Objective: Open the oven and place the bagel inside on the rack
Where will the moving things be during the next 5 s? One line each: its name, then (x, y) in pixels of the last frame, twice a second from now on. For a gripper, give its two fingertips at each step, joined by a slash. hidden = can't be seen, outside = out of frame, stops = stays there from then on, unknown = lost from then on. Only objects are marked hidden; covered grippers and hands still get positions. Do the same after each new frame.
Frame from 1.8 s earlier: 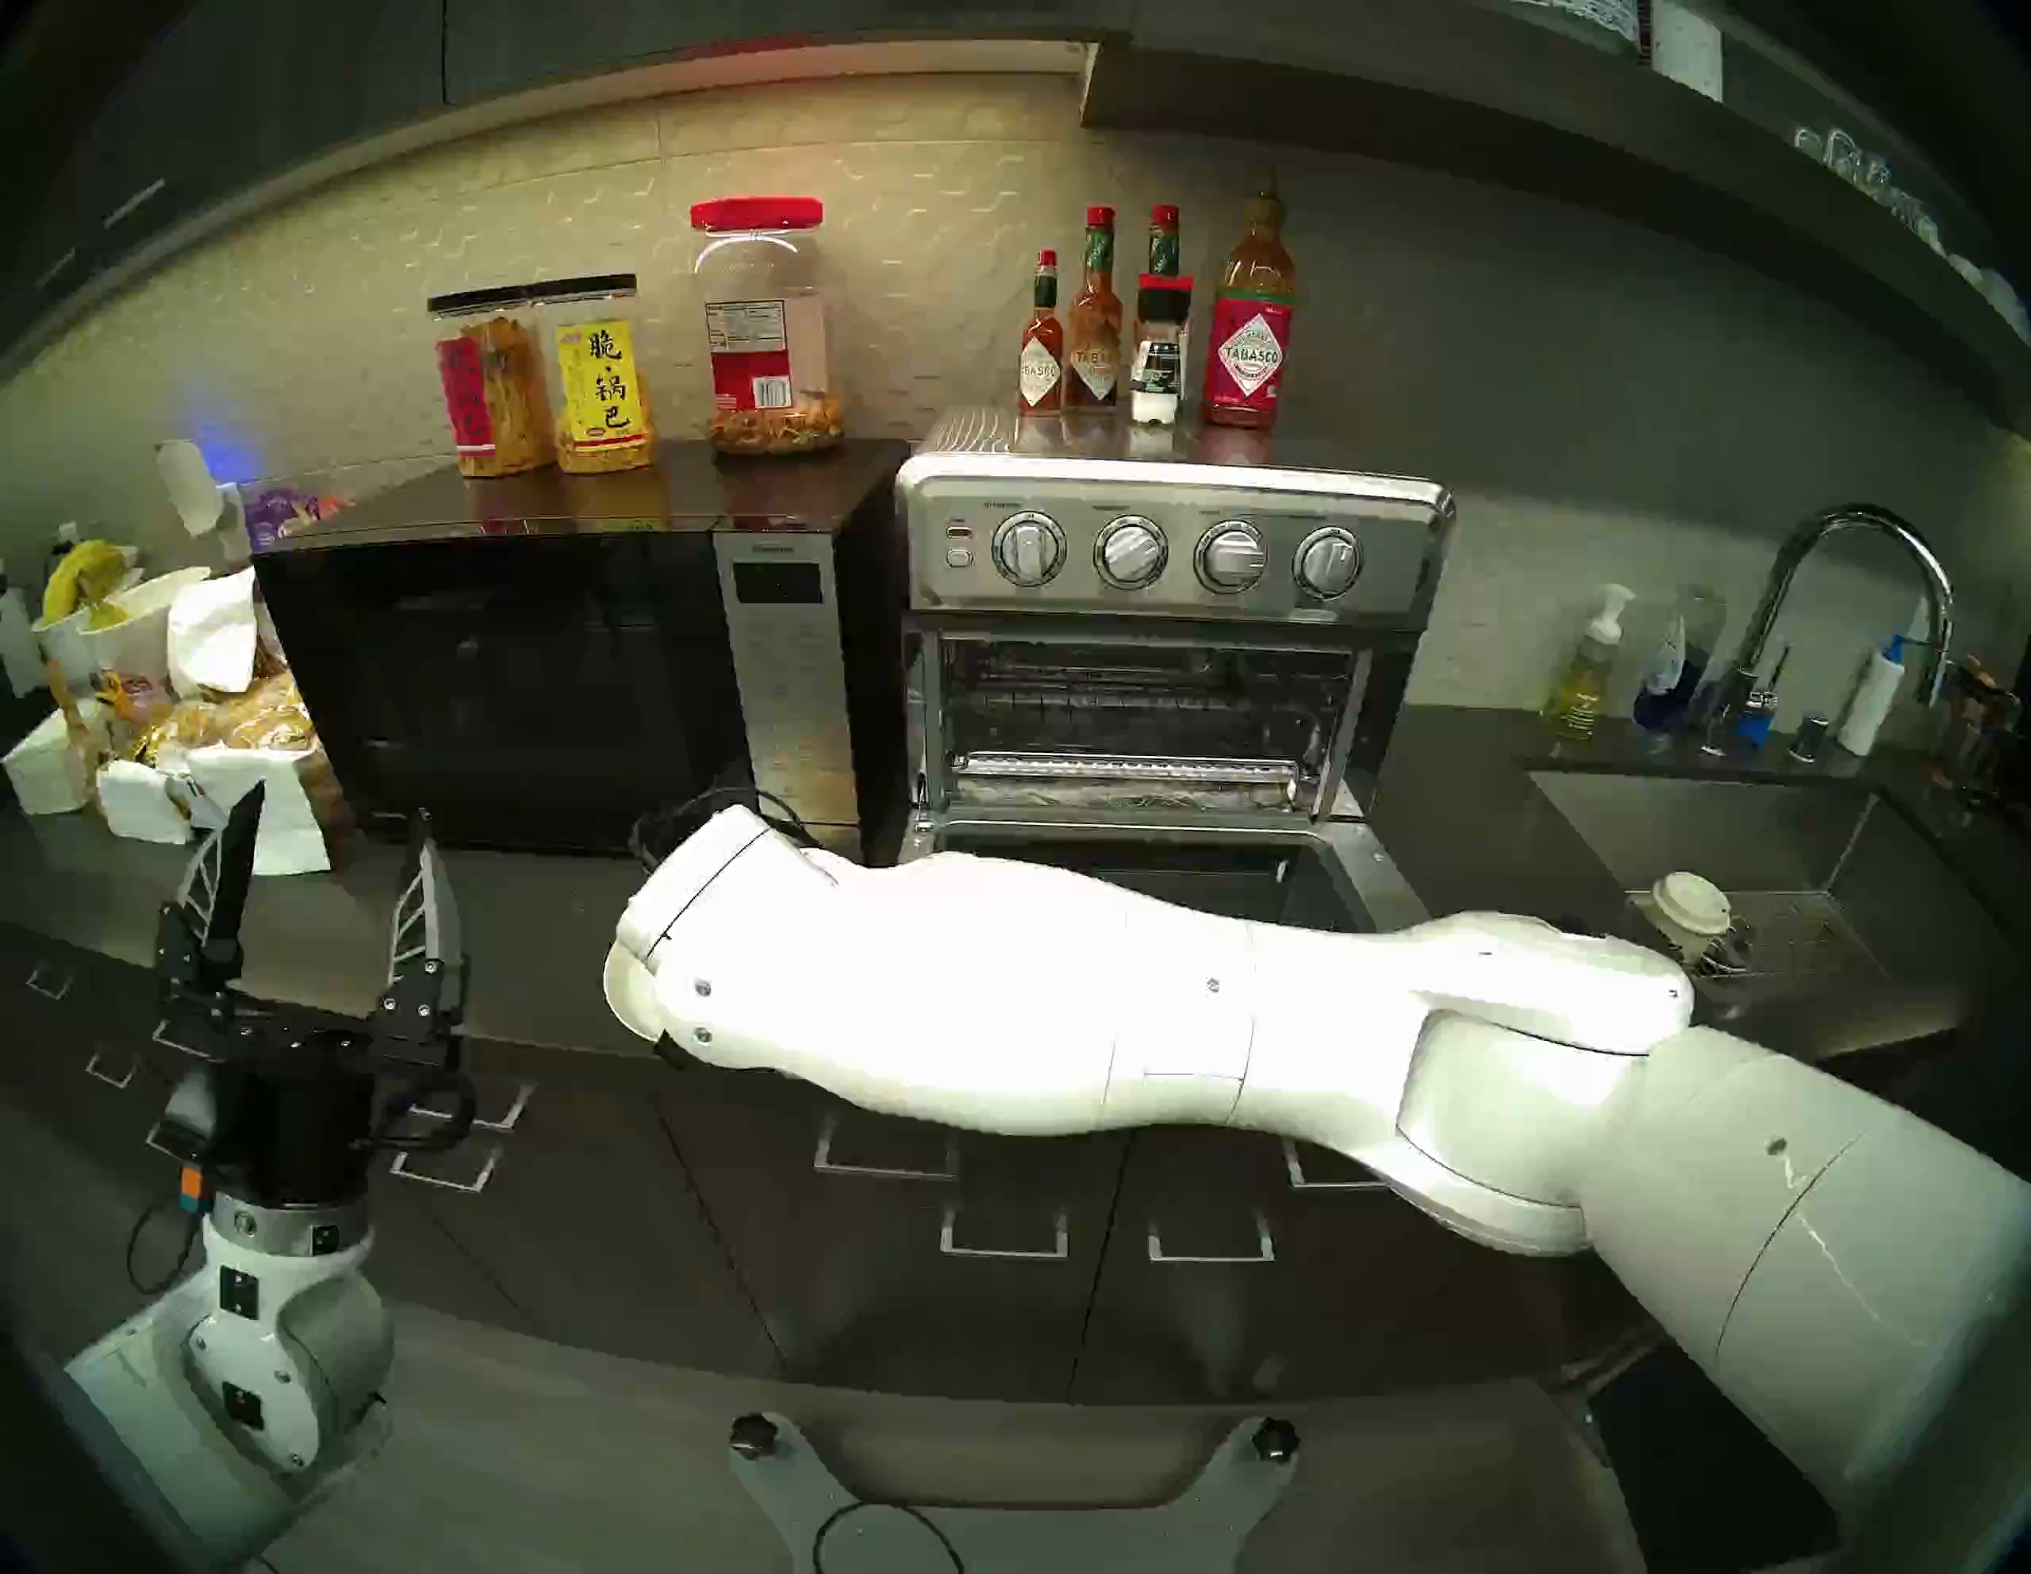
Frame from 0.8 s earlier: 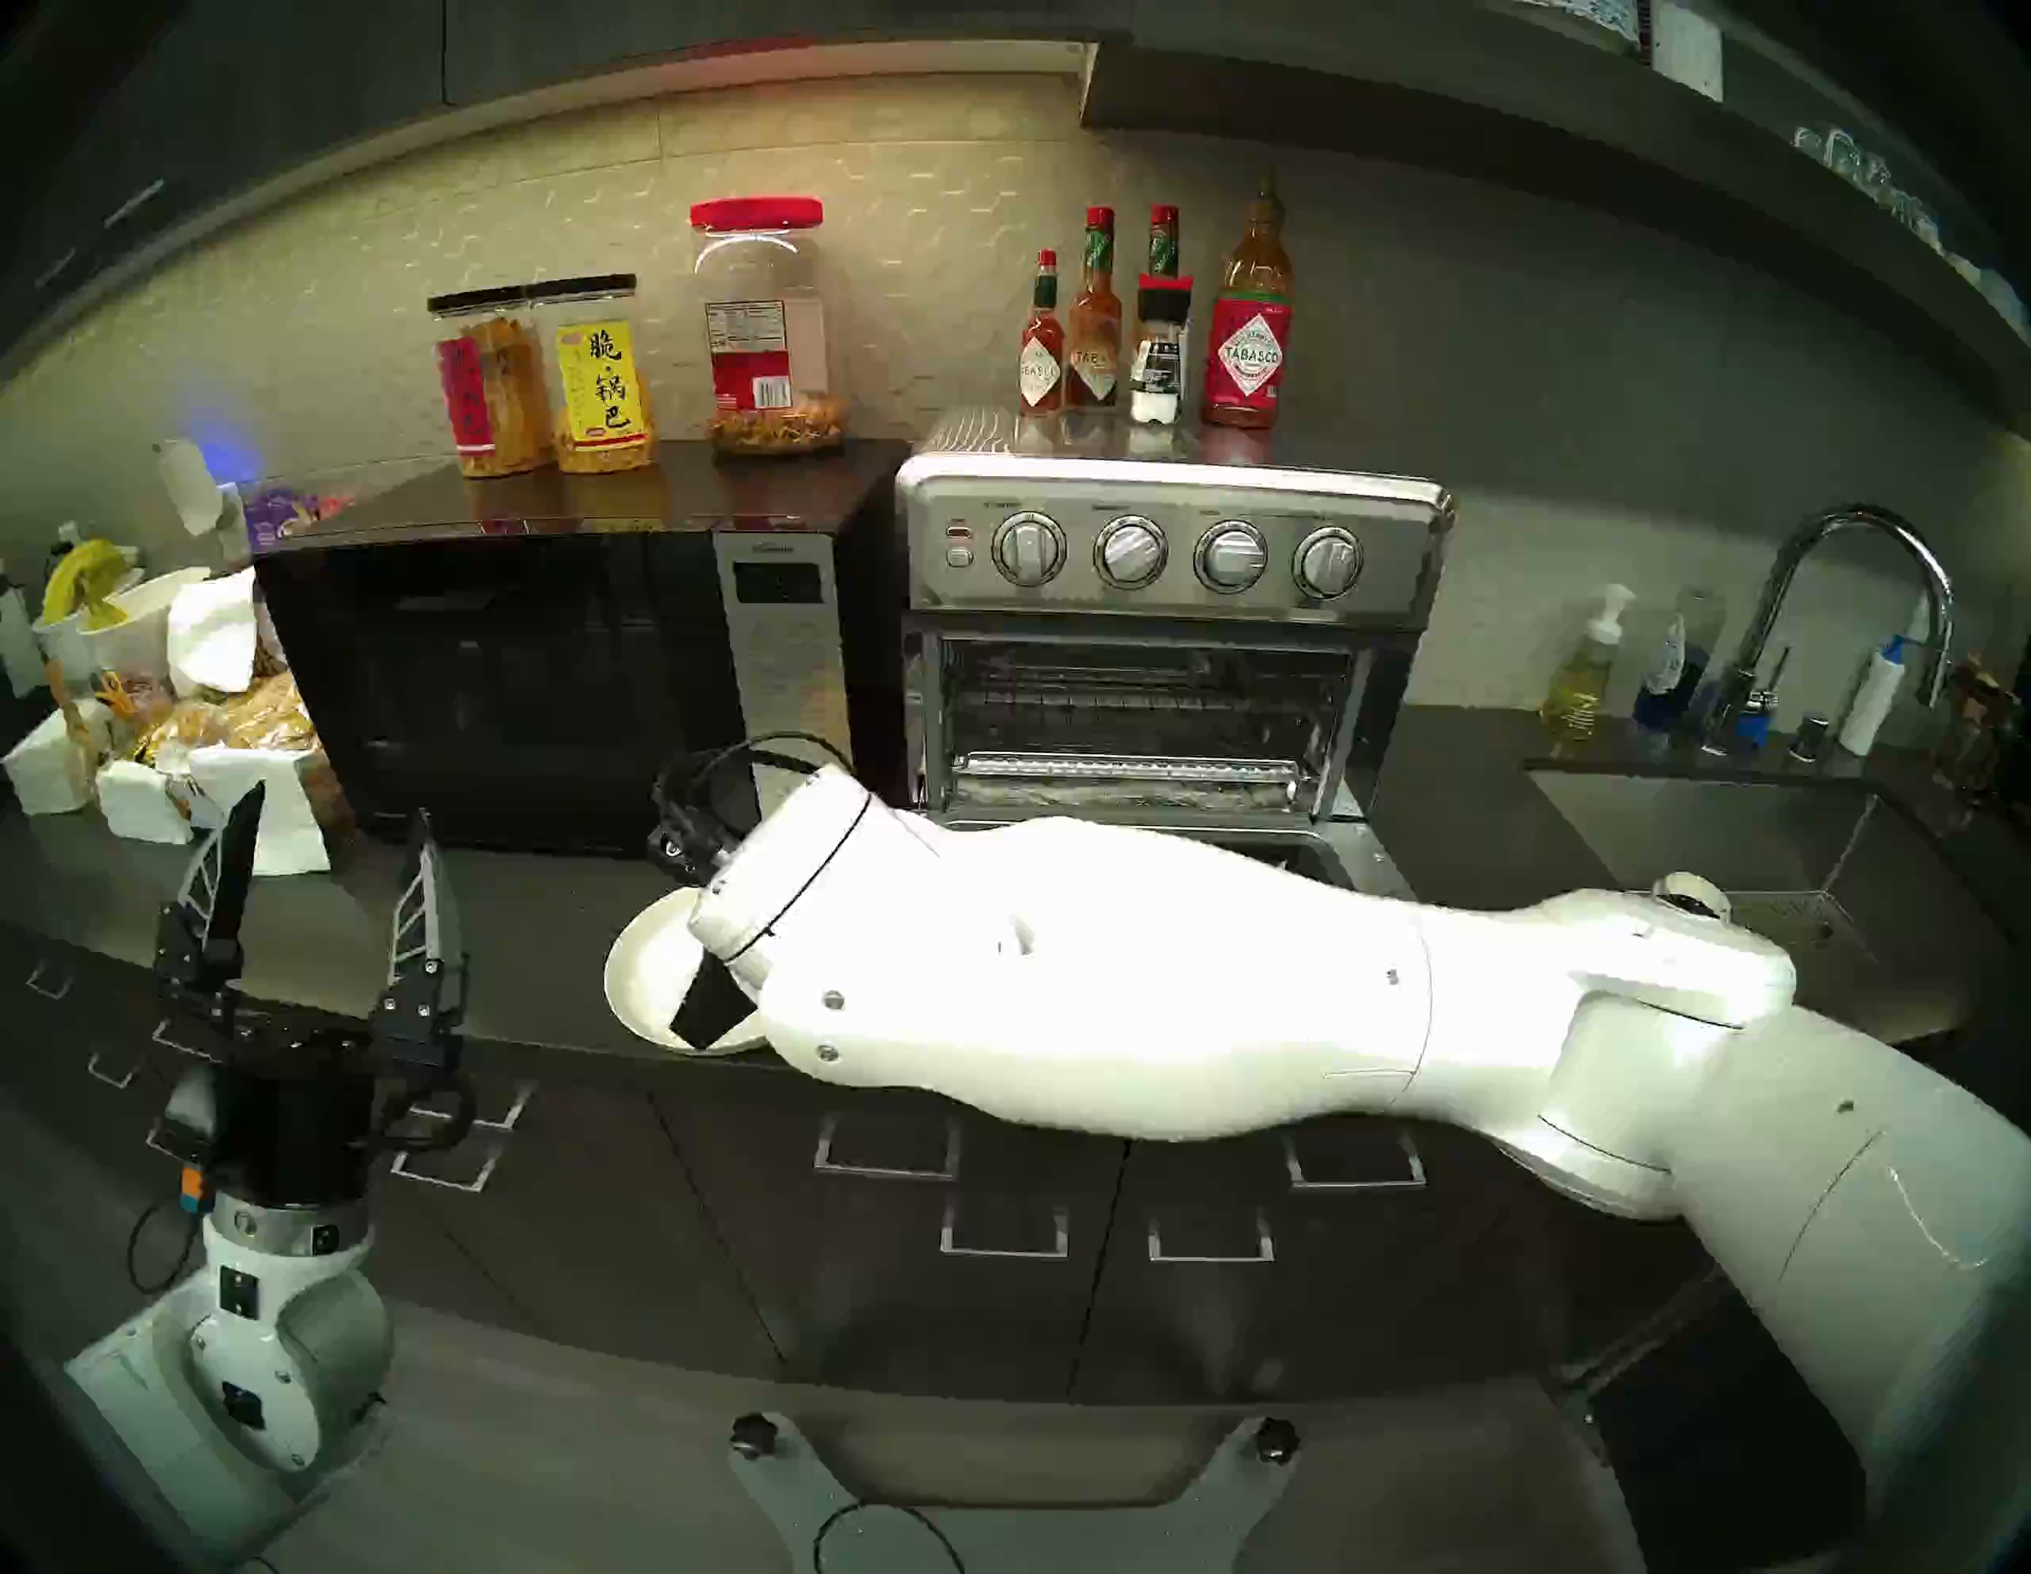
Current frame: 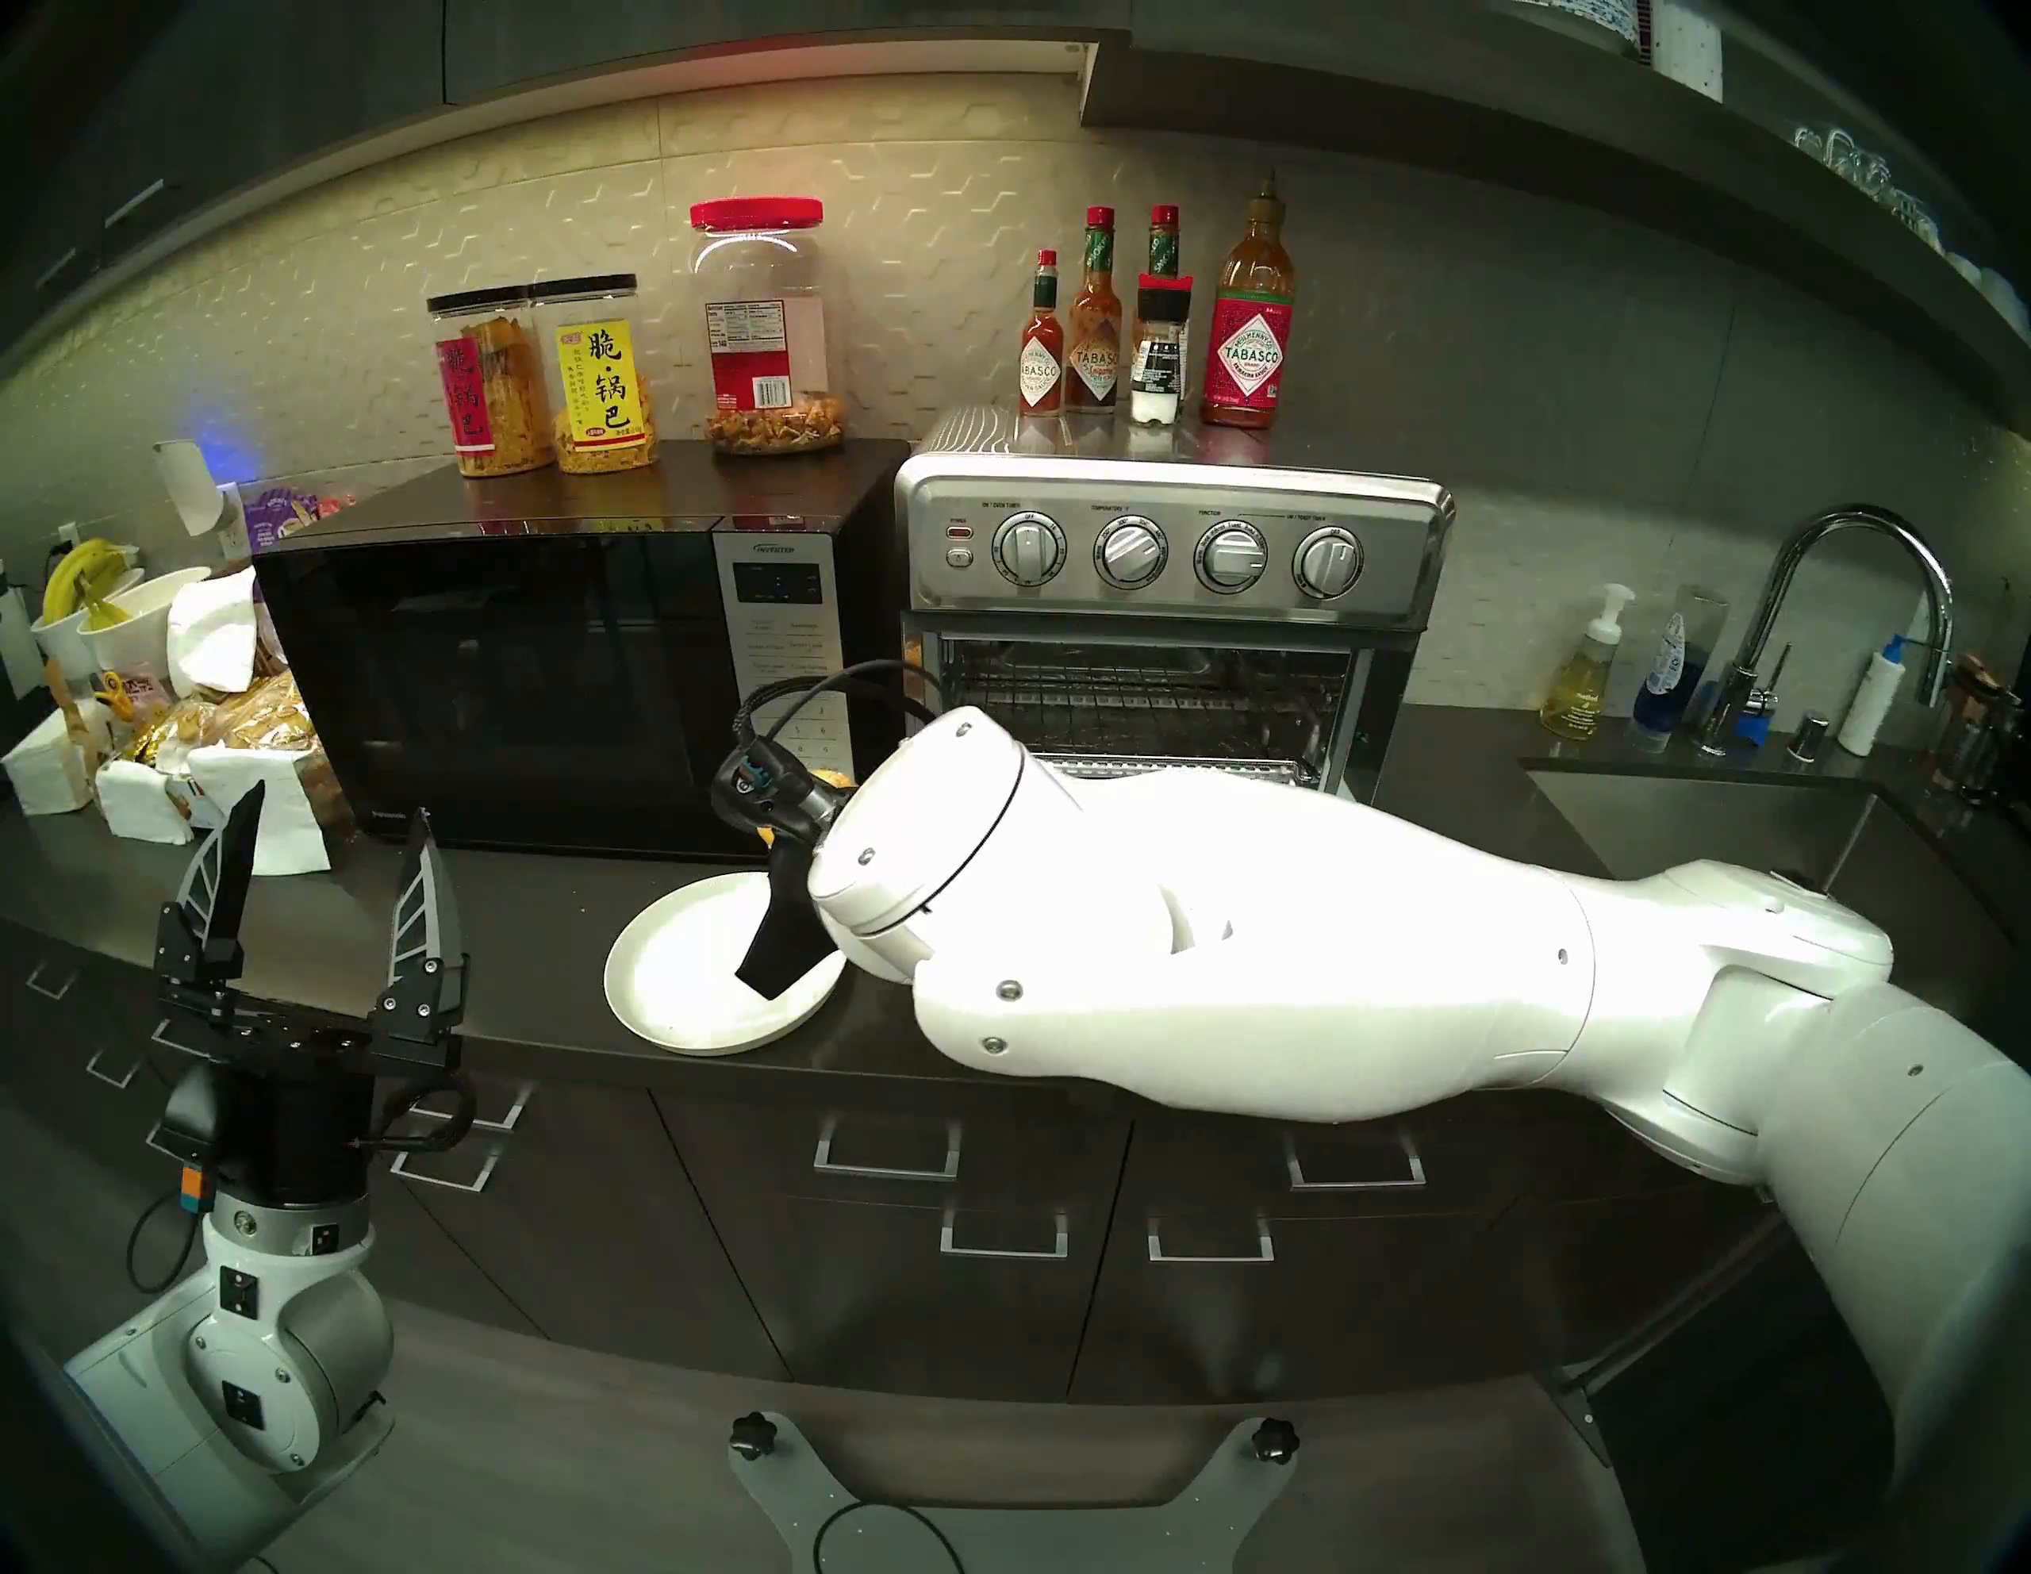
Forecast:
golden bagel: (825, 812) (936, 777) (1022, 743) (1072, 713) (1090, 700) (1087, 696) (1079, 695) (1085, 685) (1093, 679) (1098, 676) hidden
robot's right gripper: (800, 858)/(795, 865) (904, 815)/(899, 821) (991, 776)/(986, 782) (1055, 754)/(1050, 759) (1084, 742)/(1079, 747) (1082, 738)/(1077, 743) (1072, 733)/(1068, 738) (1079, 719)/(1077, 722) (1078, 682)/(1058, 715) (1084, 663)/(1038, 744) (1073, 688)/(1016, 765)

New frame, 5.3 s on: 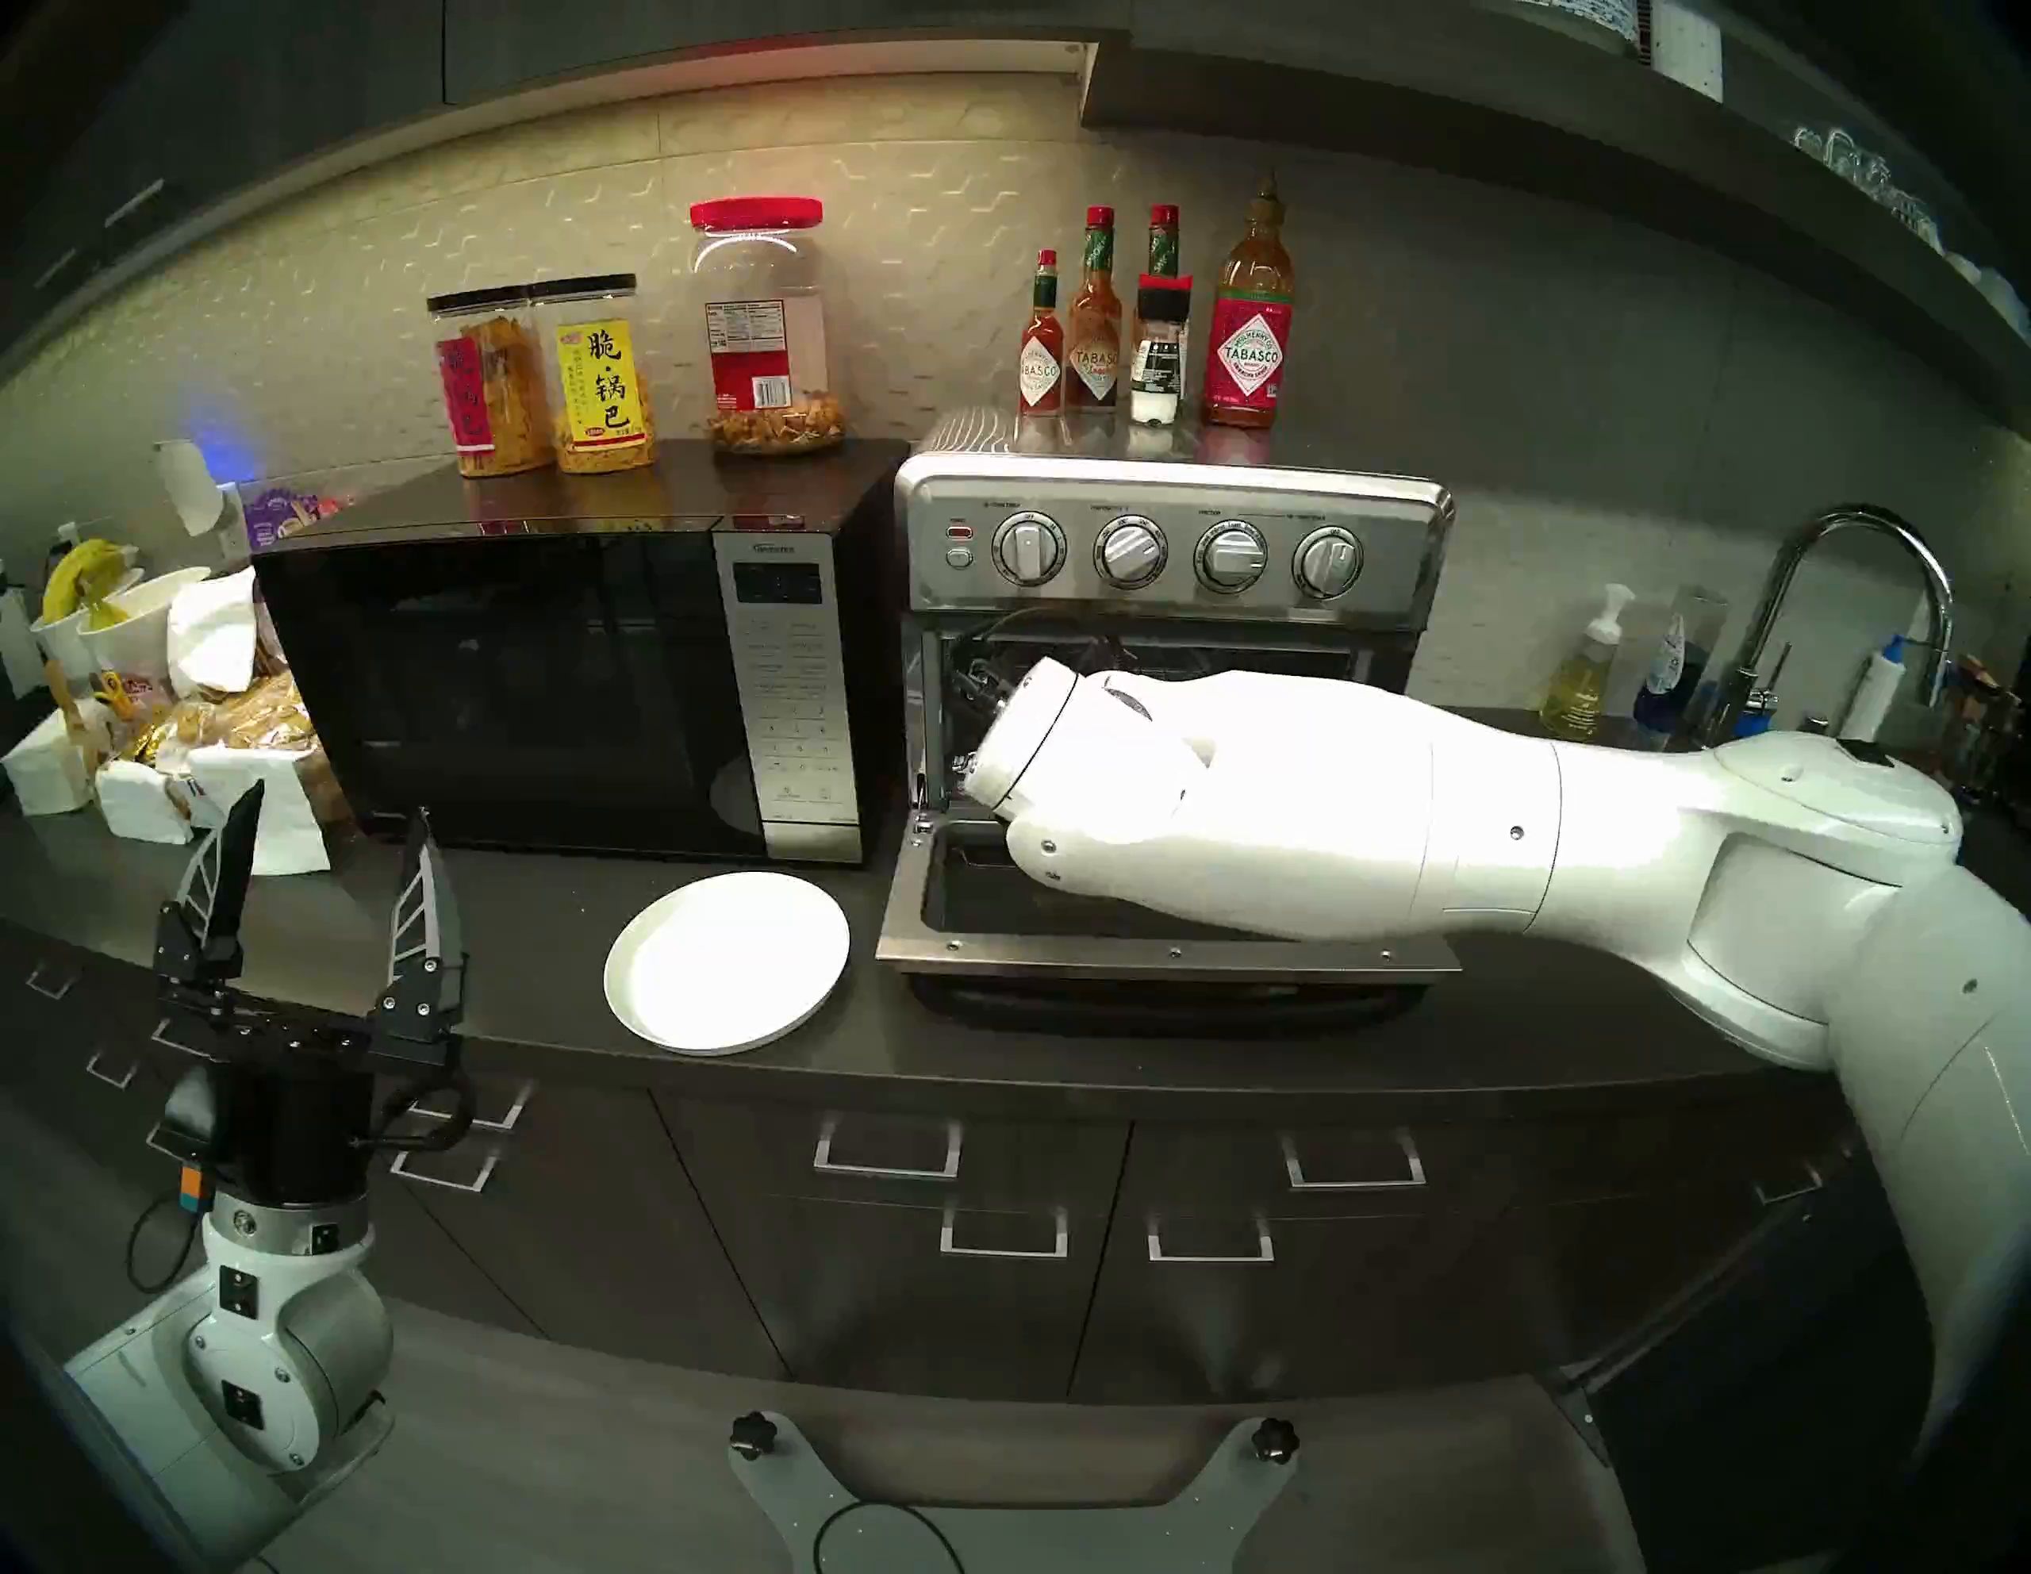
robot's right gripper: (1083, 684)/(1030, 761) (1087, 649)/(1039, 725) (1048, 698)/(1046, 702) (1059, 682)/(997, 762) (1095, 705)/(1027, 781) (1141, 731)/(1070, 802) (1154, 768)/(1083, 834) (1149, 782)/(1080, 844) (1112, 803)/(1092, 821) (1111, 795)/(1108, 798) (1109, 772)/(1106, 774)

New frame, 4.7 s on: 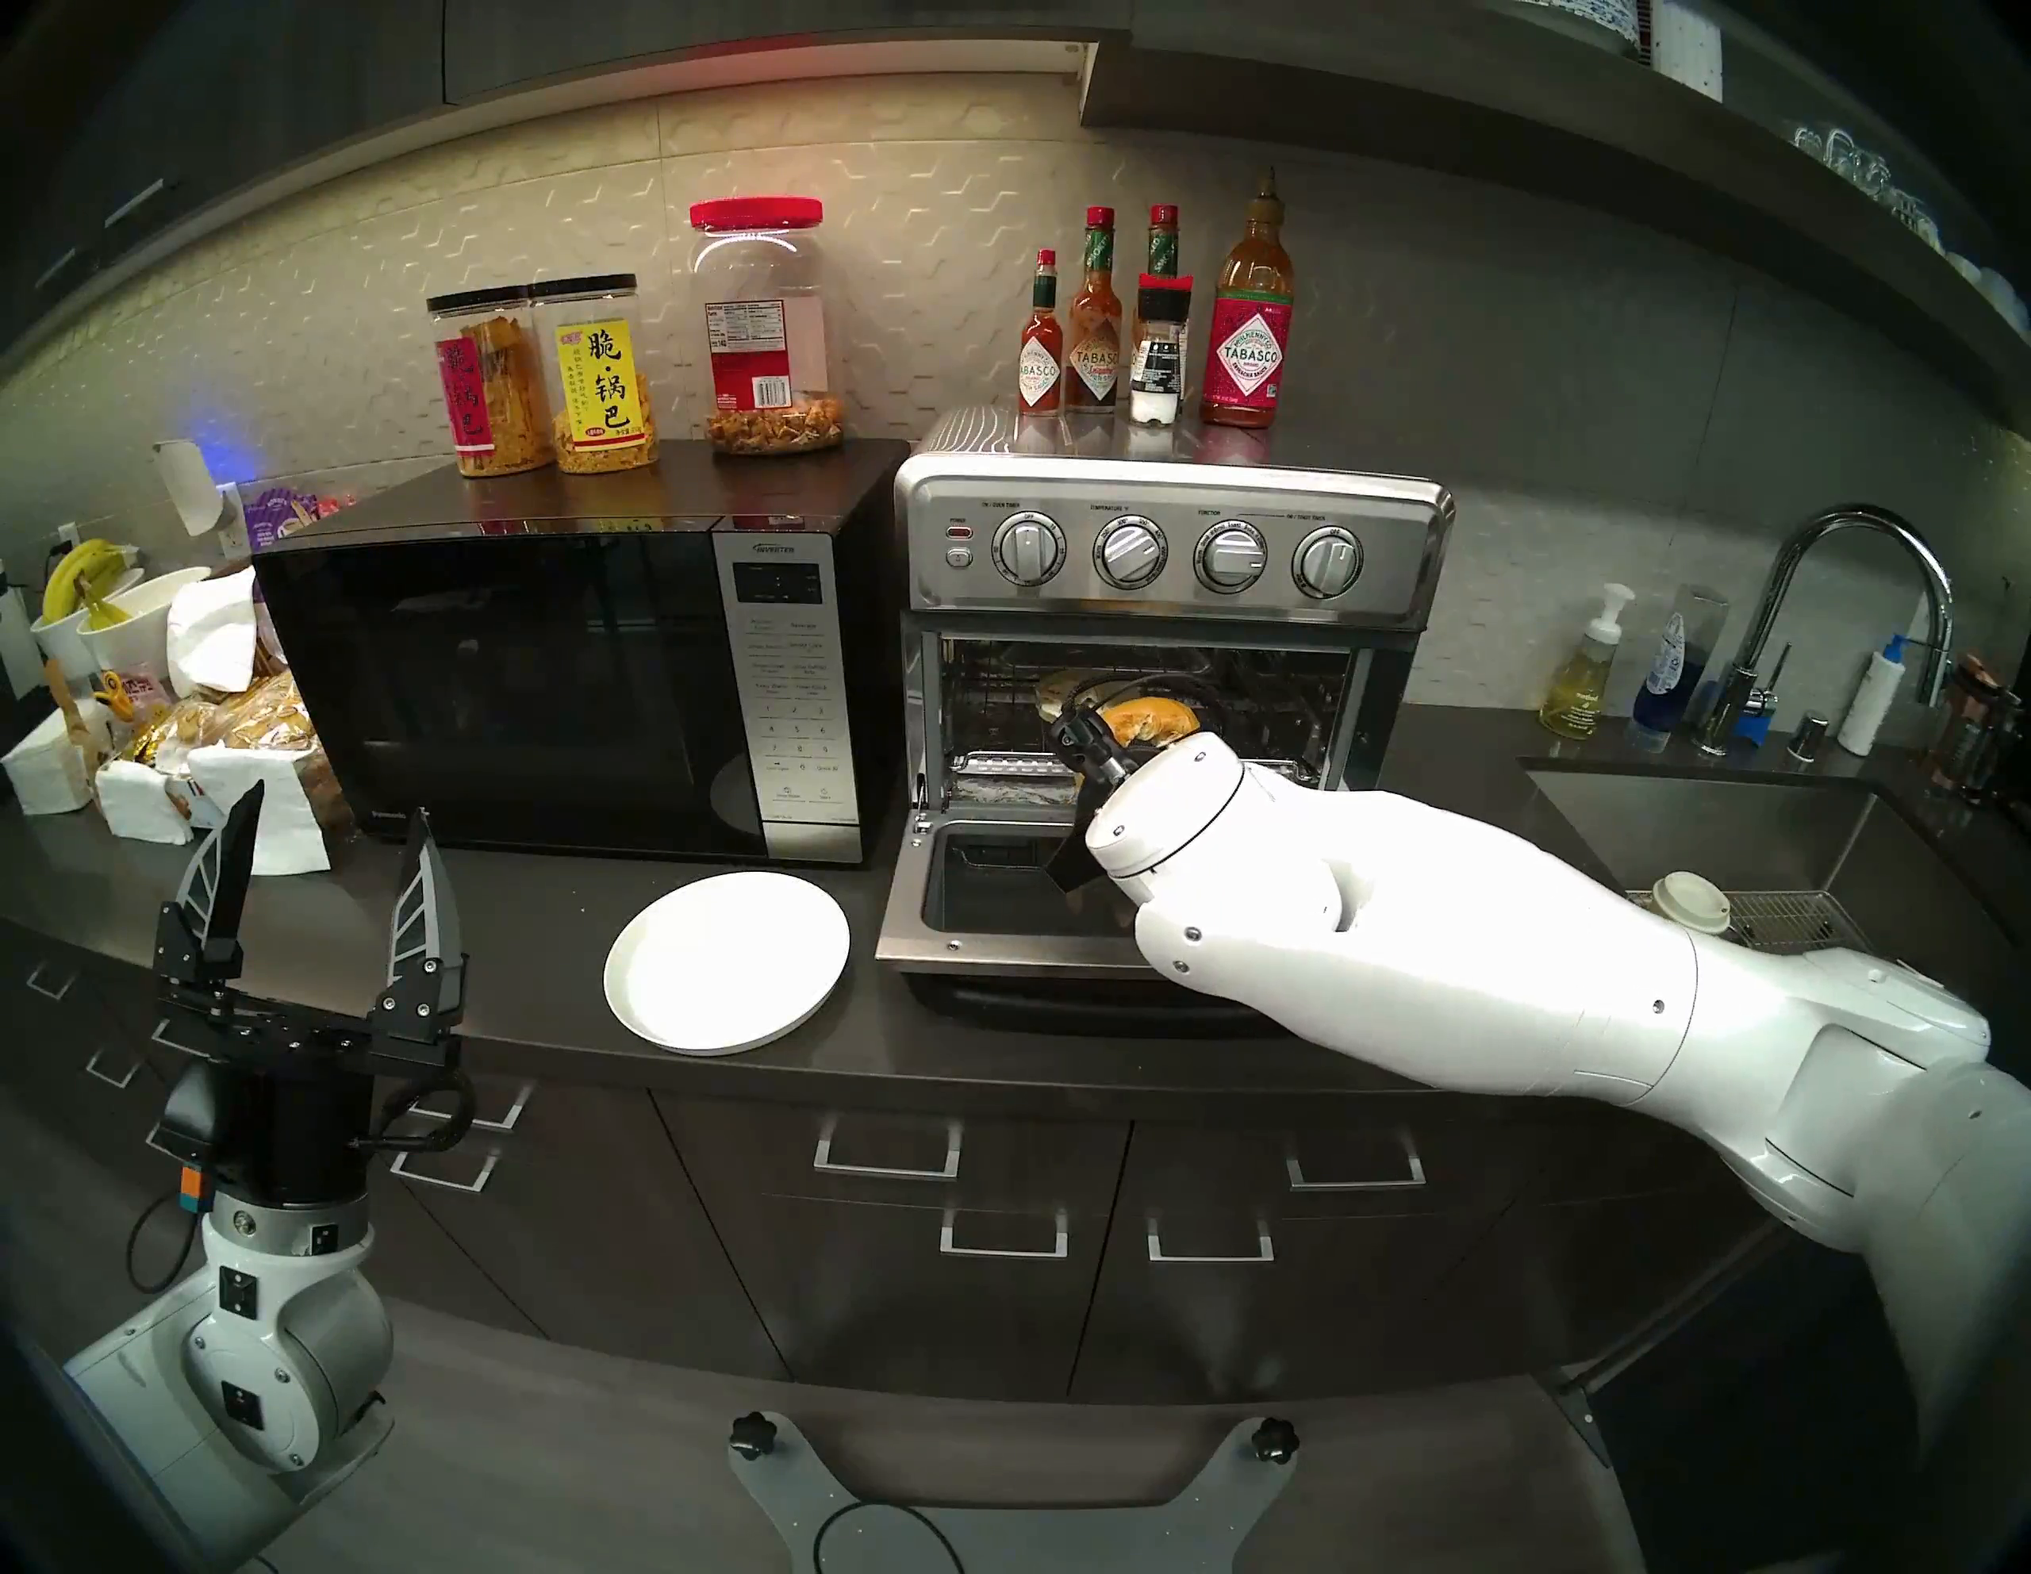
golden bagel: (1146, 724) (1136, 700) (1125, 677) (1116, 673) (1104, 678) hidden hidden hidden hidden hidden (1070, 705)
robot's right gripper: (1111, 785)/(1109, 787) (1103, 761)/(1100, 763) (1092, 717)/(1089, 719) (1099, 713)/(1096, 715) (1085, 700)/(1082, 702) (1060, 697)/(1057, 700) (1051, 691)/(1048, 693) (1075, 664)/(1006, 720) (1080, 665)/(1010, 723) (1080, 662)/(1005, 717) (1062, 701)/(1024, 728)

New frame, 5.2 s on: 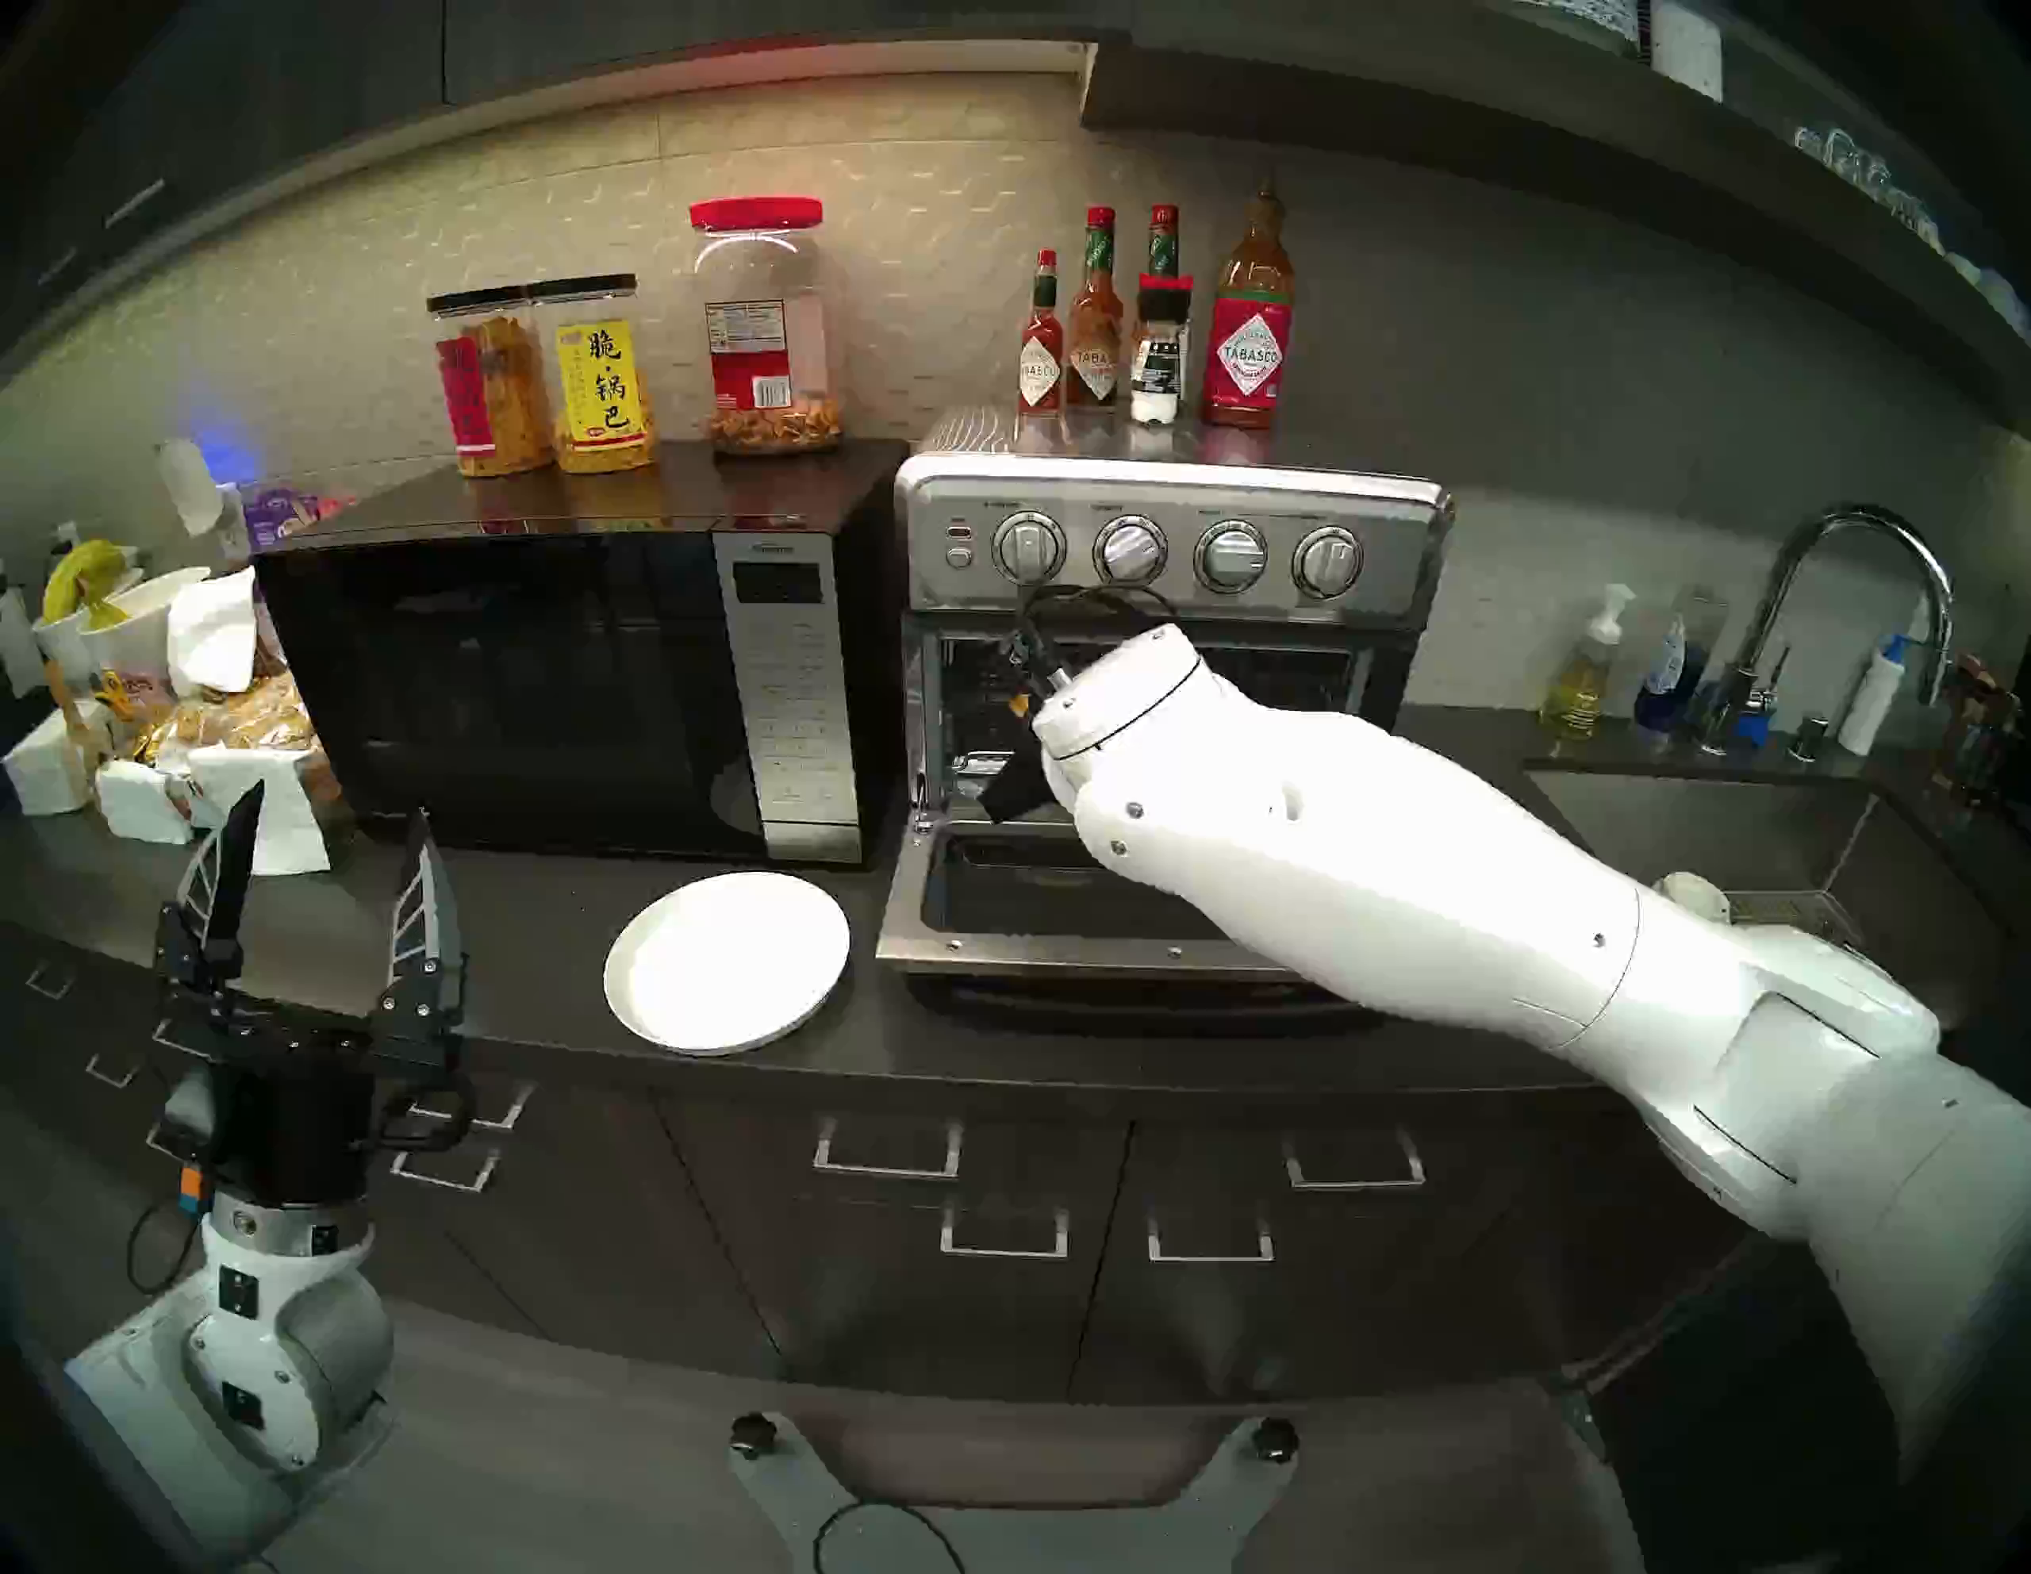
robot's right gripper: (1051, 730)/(1046, 734) (1060, 740)/(1057, 742) (1066, 743)/(1063, 745) (1065, 733)/(1062, 735) (1058, 709)/(1055, 711) (1084, 711)/(1081, 712) (1086, 700)/(1083, 702) (1092, 699)/(1089, 700) (1117, 672)/(1052, 710) (1122, 687)/(1049, 730) (1105, 720)/(1065, 744)

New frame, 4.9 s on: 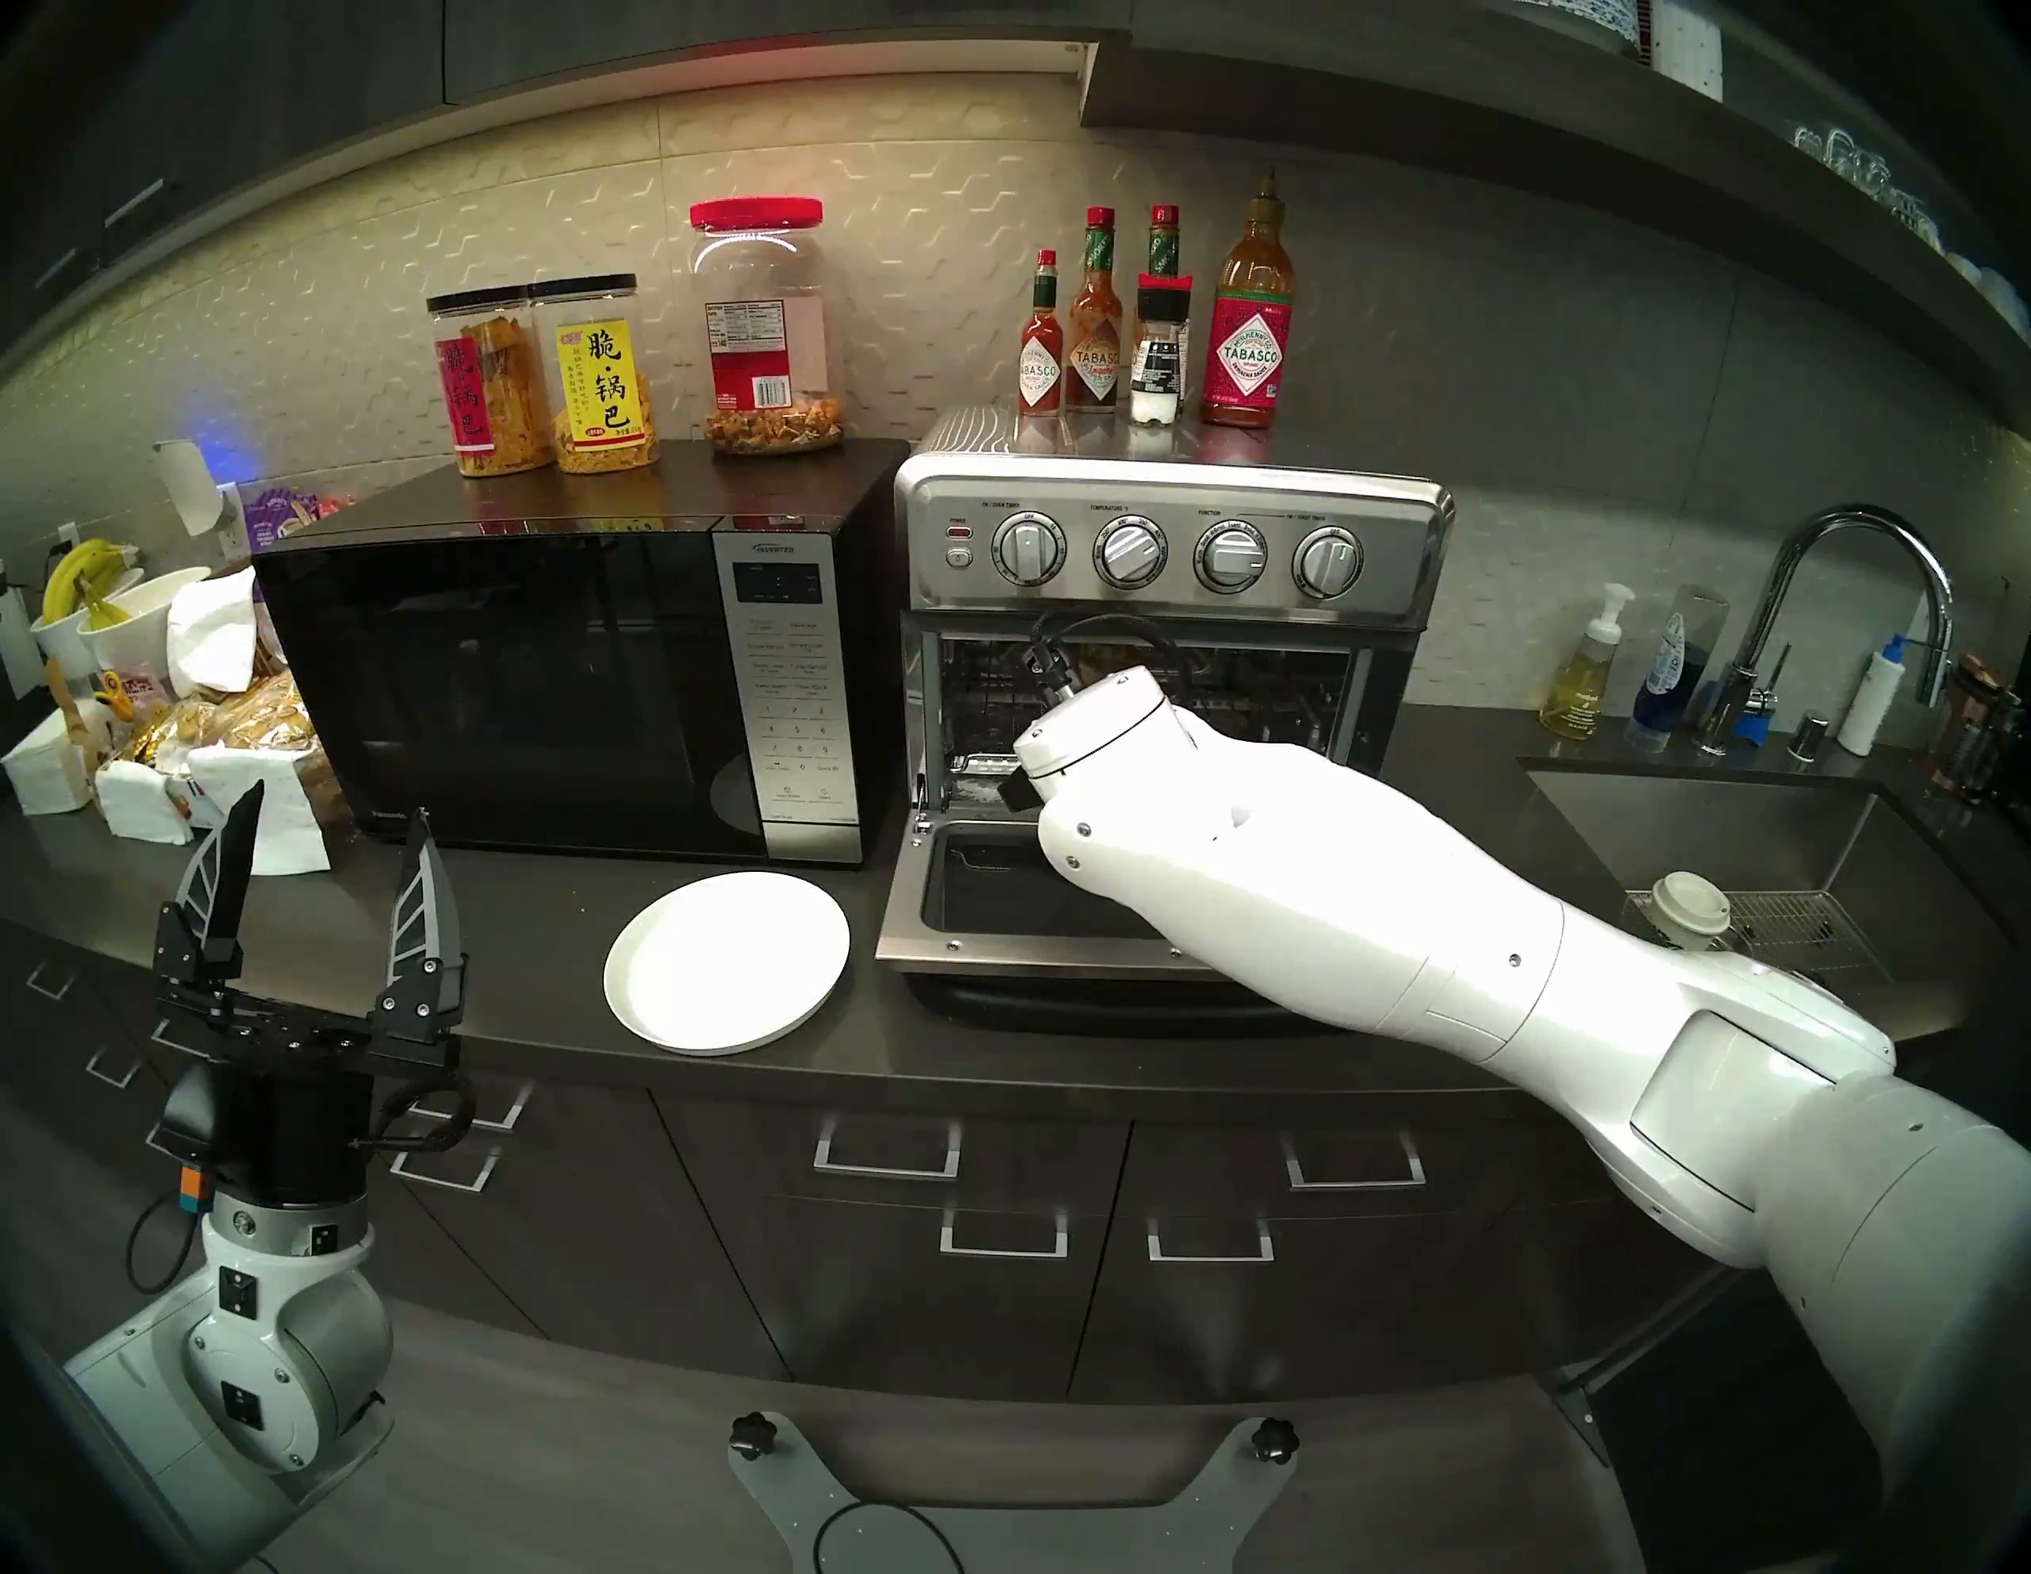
robot's right gripper: (1093, 721)/(1072, 734) (1134, 764)/(1102, 784) (1200, 811)/(1151, 839) (1265, 849)/(1174, 897) (1300, 889)/(1210, 932) (1325, 911)/(1238, 954) (1307, 979)/(1222, 1037) (1320, 995)/(1233, 1057) (1321, 1069)/(1233, 1134) (1314, 1121)/(1310, 1124) (1353, 1111)/(1349, 1113)

